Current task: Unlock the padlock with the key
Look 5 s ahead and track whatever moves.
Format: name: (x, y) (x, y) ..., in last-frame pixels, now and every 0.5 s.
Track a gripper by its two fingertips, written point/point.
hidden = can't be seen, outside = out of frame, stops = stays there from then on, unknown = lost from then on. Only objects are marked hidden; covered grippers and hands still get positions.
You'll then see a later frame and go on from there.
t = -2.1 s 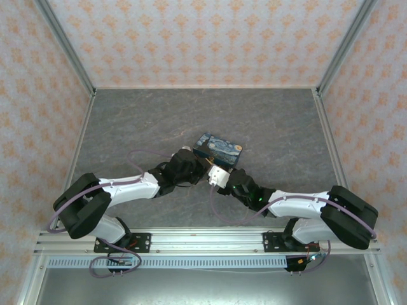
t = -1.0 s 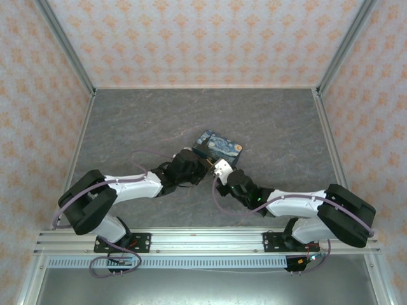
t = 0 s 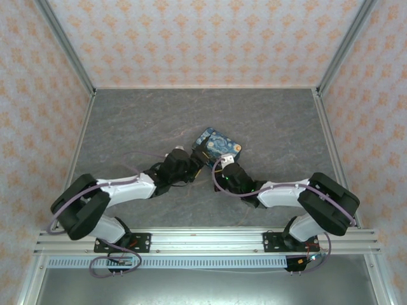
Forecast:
blue Starry Night tin box: (217, 149) (217, 149) (217, 150) (218, 152) (217, 152) (216, 151) (204, 152) (196, 155) stops
small teal padlock: hidden (212, 168) (212, 169) (212, 172) (211, 172) (209, 172) (208, 171) (206, 171) stops
robot's left gripper: (200, 168)/(207, 159) (181, 163)/(189, 152) (183, 152)/(196, 143) (193, 145)/(207, 138) (193, 148)/(207, 142) (189, 153)/(204, 146) (182, 161)/(195, 153) (175, 168)/(189, 159) (172, 169)/(186, 160) stops
robot's right gripper: (215, 173)/(215, 173) (214, 173)/(214, 173) (214, 176)/(215, 177) (220, 174)/(225, 178) (223, 167)/(233, 173) (221, 162)/(232, 169) (217, 146)/(227, 152) (222, 139)/(230, 144) (211, 161)/(218, 164) (204, 165)/(211, 167) (201, 166)/(207, 167)

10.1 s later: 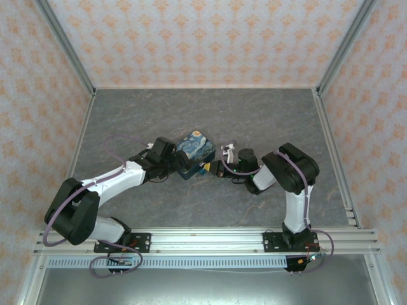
small teal padlock: (203, 170) (204, 165) (212, 163) (223, 181) (229, 197) stops
small silver key: (199, 176) (202, 171) (211, 170) (221, 188) (227, 204) stops
robot's left gripper: (169, 169)/(184, 160) (169, 169)/(184, 160) (165, 162)/(181, 153) (155, 154)/(173, 147) (151, 155)/(170, 147) (148, 156)/(168, 149) (137, 147)/(159, 141) (118, 137)/(143, 133) (110, 149)/(134, 144) (113, 150)/(136, 145) (118, 146)/(139, 142)
robot's right gripper: (206, 166)/(206, 166) (208, 162)/(208, 162) (217, 160)/(217, 160) (228, 171)/(228, 171) (233, 194)/(233, 194) (229, 187)/(233, 187) (243, 155)/(257, 155) (276, 145)/(299, 151) (281, 145)/(303, 153) (275, 139)/(295, 145) (275, 138)/(295, 143)

